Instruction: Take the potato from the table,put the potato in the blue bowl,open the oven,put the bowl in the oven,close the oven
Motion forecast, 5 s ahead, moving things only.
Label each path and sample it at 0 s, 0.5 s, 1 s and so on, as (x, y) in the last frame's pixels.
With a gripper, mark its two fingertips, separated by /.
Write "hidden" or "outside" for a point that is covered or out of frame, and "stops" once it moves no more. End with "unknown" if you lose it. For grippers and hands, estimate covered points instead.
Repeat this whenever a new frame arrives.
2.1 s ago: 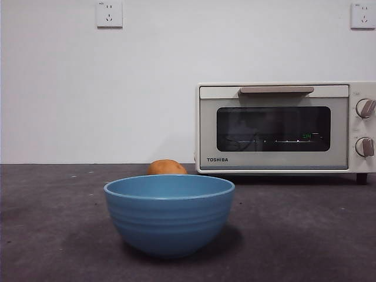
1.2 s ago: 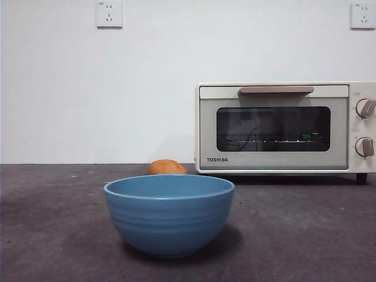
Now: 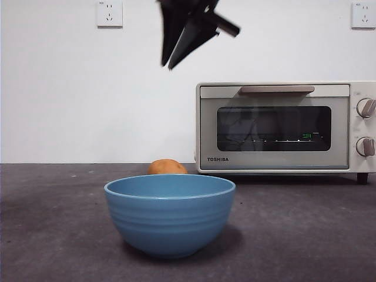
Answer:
orange-brown potato: (167, 172) (167, 172) (168, 172) (169, 172) (153, 87) (203, 11) (317, 8) (189, 124) (177, 167) (173, 196) (172, 200)
left gripper: outside outside outside outside outside outside (1, 43)/(2, 41) outside outside (19, 55)/(23, 51) (126, 47)/(129, 44)
right gripper: (163, 66)/(170, 70) (132, 135)/(181, 136) (133, 173)/(178, 167) (151, 180)/(184, 176) (133, 98)/(170, 93) outside outside (152, 127)/(216, 140) (143, 171)/(206, 171) (135, 90)/(207, 117) outside

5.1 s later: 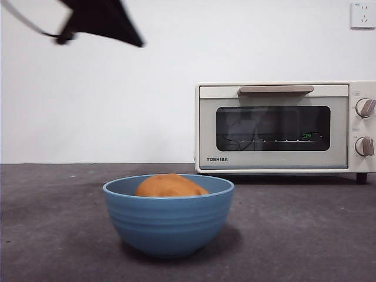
cream oven door with window: (274, 127) (274, 127) (274, 127) (275, 127) (279, 133) (284, 148) (288, 167) (289, 177) stops
left gripper: (141, 46)/(144, 43) (207, 61)/(211, 59) (245, 82)/(249, 80) (257, 87)/(260, 86) (273, 106)/(277, 104) (299, 145)/(303, 143) (294, 168)/(299, 166) outside outside outside outside
right gripper: outside outside outside outside outside outside outside outside outside (206, 77)/(231, 89) (209, 137)/(235, 145)

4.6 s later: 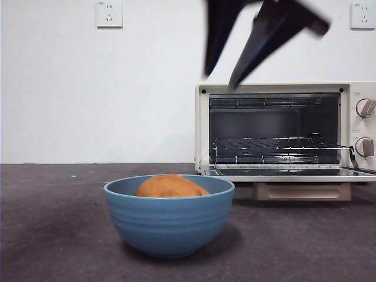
orange-brown potato: (172, 200) (172, 200) (175, 191) (181, 176) (269, 106) (286, 117) (295, 119) (298, 116) hidden hidden hidden
blue bowl: (169, 214) (169, 214) (174, 205) (197, 161) (245, 115) (286, 122) (294, 123) (296, 121) (300, 126) stops
right gripper: (206, 77)/(231, 89) (210, 154)/(236, 162) (220, 193)/(238, 198) (241, 155)/(245, 160) (278, 118)/(281, 121) (316, 124)/(318, 127) (321, 126)/(324, 129) (322, 123)/(325, 126) (320, 119)/(336, 124) (333, 66)/(362, 69) outside

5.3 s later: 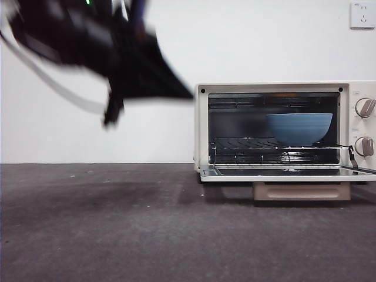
blue bowl: (300, 129) (300, 129) (300, 129) (300, 129) (298, 127) (293, 121) (288, 122) (285, 123) stops
cream oven door with window: (289, 177) (289, 177) (289, 177) (289, 176) (288, 168) (283, 142) (277, 129) (274, 127) stops
left gripper: (192, 99)/(194, 96) (200, 181)/(202, 178) (195, 192)/(197, 189) (203, 194)/(205, 191) (210, 184)/(212, 181) (219, 148)/(222, 146) (211, 110)/(213, 108) (201, 75)/(202, 73) outside outside outside

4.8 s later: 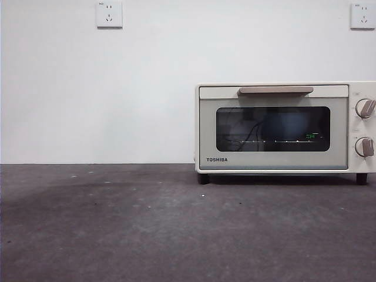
blue bowl: (285, 123) (285, 123) (285, 123) (285, 123) (284, 124) (279, 124) (270, 125) (276, 124) (284, 123) stops
cream oven door with window: (273, 127) (273, 127) (273, 127) (273, 127) (272, 128) (267, 128) (258, 128) (264, 128) (273, 127) stops
right gripper: outside outside outside (367, 52)/(370, 52) (347, 50)/(350, 50) (331, 35)/(333, 35) outside outside outside outside outside

